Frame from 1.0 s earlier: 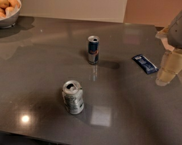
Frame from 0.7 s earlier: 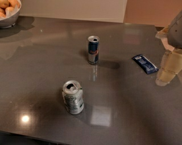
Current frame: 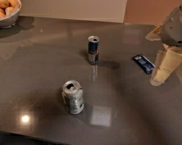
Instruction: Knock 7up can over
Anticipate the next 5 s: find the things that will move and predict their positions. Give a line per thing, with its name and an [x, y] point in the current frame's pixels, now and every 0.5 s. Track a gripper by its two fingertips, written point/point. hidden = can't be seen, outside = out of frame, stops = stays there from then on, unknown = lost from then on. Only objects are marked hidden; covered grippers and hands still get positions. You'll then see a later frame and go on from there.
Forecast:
silver and green 7up can: [73, 97] [73, 97] [73, 97] [73, 97] [73, 97] [73, 97] [73, 97] [73, 97] [75, 94] [84, 84] [93, 76]
robot gripper with cream fingers: [154, 84]/[146, 38] [136, 92]/[126, 43] [113, 105]/[103, 51] [93, 117]/[84, 60] [79, 124]/[71, 66] [76, 121]/[70, 69] [74, 118]/[69, 73] [72, 112]/[69, 76] [71, 101]/[70, 80] [80, 88]/[78, 69] [90, 81]/[86, 63]

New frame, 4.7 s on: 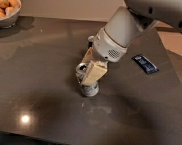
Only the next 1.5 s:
silver and green 7up can: [87, 80] [96, 74] [102, 73] [103, 75]
robot gripper with cream fingers: [83, 84]/[81, 66] [93, 80]/[88, 62] [99, 80]/[93, 63] [101, 84]/[94, 67]

